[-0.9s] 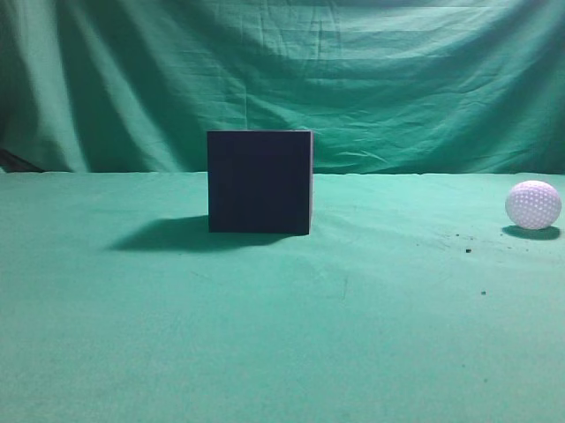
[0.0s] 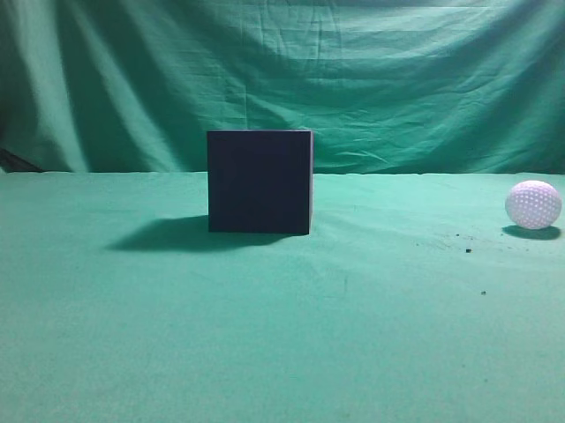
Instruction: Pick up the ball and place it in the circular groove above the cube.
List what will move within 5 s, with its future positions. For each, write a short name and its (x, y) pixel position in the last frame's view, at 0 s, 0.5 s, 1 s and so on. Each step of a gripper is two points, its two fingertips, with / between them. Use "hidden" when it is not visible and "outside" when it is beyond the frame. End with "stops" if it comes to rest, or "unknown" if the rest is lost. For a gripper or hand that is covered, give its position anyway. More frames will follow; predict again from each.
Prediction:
white golf ball: (533, 204) (533, 204) (533, 204) (533, 204) (533, 204) (537, 204) (404, 95) (301, 81) (266, 117) (265, 129) (265, 130)
robot's right gripper: outside outside outside outside (503, 183)/(560, 182) (510, 222)/(545, 219) (416, 98)/(446, 101) (247, 92)/(276, 94) (236, 121)/(275, 121) (255, 49)/(275, 50) outside

